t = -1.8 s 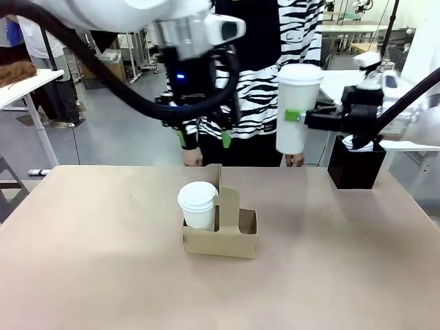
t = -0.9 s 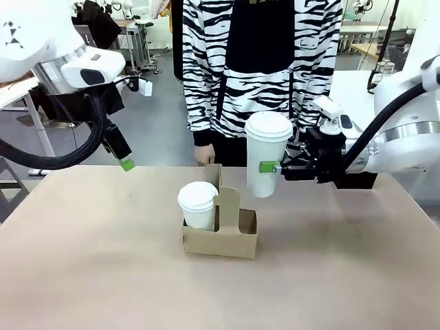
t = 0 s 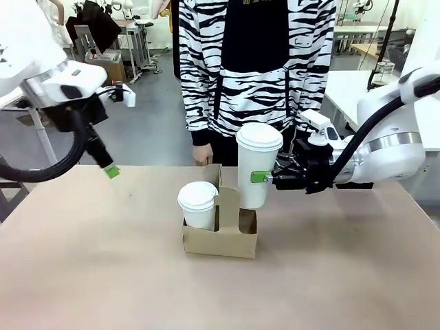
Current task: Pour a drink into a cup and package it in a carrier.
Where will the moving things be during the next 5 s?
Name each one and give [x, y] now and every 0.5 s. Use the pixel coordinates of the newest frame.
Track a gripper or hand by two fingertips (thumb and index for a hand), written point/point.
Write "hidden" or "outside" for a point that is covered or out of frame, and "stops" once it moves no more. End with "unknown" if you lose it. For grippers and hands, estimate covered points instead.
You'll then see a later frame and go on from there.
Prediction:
white paper cup with lid: [257, 165] [250, 171] [243, 179] [241, 190] [242, 198] [246, 200] [252, 196] [249, 198] [244, 203] [242, 206] [242, 207]
robot's left gripper: [116, 174]/[105, 155] [98, 197]/[98, 174] [89, 207]/[94, 184] stops
robot's right gripper: [242, 160]/[252, 176] [234, 167]/[244, 181] [229, 175]/[239, 190] [227, 187]/[236, 201] [227, 195]/[237, 210] [229, 197]/[239, 213] [235, 190]/[246, 208] [231, 195]/[240, 214] [229, 201]/[238, 219] [229, 198]/[241, 220] [238, 191]/[249, 212]

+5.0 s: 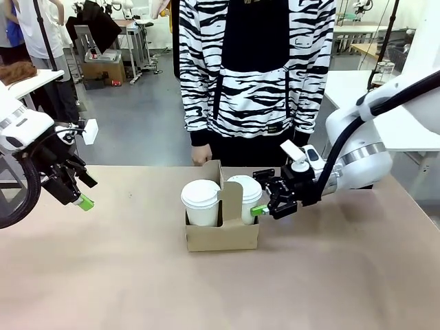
white paper cup with lid: [242, 207] [242, 207] [242, 207] [242, 207] [242, 207] [242, 207] [244, 207] [265, 136] [317, 105] [356, 89] [388, 85]
white paper cup with lid: [203, 211] [203, 211] [203, 211] [203, 211] [203, 211] [203, 211] [203, 210] [235, 139] [306, 109] [363, 94] [411, 90]
brown cardboard cup carrier: [221, 214] [221, 214] [221, 214] [221, 214] [221, 214] [221, 214] [223, 213] [246, 144] [308, 114] [357, 98] [397, 93]
hand on the left: [209, 164]/[204, 168] [209, 164]/[204, 168] [210, 163]/[205, 168] [210, 162]/[206, 167] [211, 162]/[206, 166] [217, 135]/[213, 143] [226, 178]/[221, 186] [256, 107]/[249, 110] [320, 80]/[314, 83] [370, 69]/[368, 71] [409, 70]/[415, 69]
hand on the right: [289, 163]/[294, 167] [289, 164]/[294, 167] [289, 165]/[294, 167] [288, 165]/[294, 167] [288, 165]/[294, 167] [284, 159]/[281, 164] [274, 140]/[272, 143] [279, 132]/[276, 137] outside outside outside
robot's right gripper: [238, 191]/[249, 212] [265, 182]/[276, 203] [319, 175]/[322, 190] [333, 176]/[331, 191] stops

